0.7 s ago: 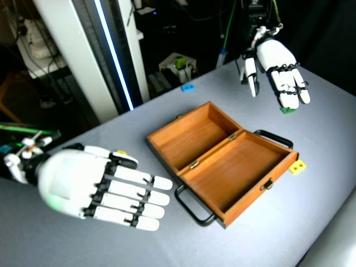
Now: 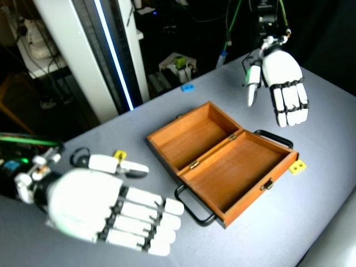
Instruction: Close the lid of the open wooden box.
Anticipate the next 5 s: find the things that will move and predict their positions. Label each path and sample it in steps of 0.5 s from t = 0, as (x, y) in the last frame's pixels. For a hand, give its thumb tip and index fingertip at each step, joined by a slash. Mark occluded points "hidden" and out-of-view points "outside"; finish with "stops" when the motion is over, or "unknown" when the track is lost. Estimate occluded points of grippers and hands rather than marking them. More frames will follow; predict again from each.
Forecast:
wooden box with hinged lid: (219, 162) (219, 162) (219, 162) (219, 162) (213, 150) (206, 135) (201, 127) (196, 123) stops
left white robot hand: (147, 170)/(182, 209) (154, 177)/(188, 214) (160, 183)/(194, 219) (166, 190)/(200, 224) (169, 178)/(205, 212) (165, 156)/(206, 186) (156, 138)/(200, 163) (151, 136)/(190, 157) (141, 129)/(187, 149) (132, 129)/(180, 143) (128, 121)/(179, 137)
right white robot hand: (250, 105)/(283, 126) (249, 112)/(283, 132) (248, 119)/(283, 139) (248, 126)/(283, 145) (244, 117)/(281, 138) (242, 101)/(277, 128) (240, 87)/(270, 116) (237, 81)/(267, 110) (233, 86)/(262, 112) (231, 88)/(260, 113) (230, 89)/(258, 115)

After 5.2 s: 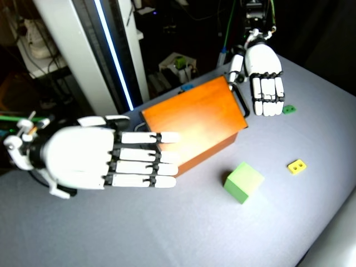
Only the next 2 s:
wooden box with hinged lid: (194, 124) (192, 127) (191, 133) stops
left white robot hand: (129, 120)/(180, 137) (130, 118)/(180, 139) (131, 120)/(181, 139) (129, 107)/(180, 102) (100, 75)/(155, 48)
right white robot hand: (230, 90)/(259, 115) (228, 93)/(255, 117) (230, 95)/(256, 116) (241, 70)/(296, 63) (255, 54)/(328, 27)

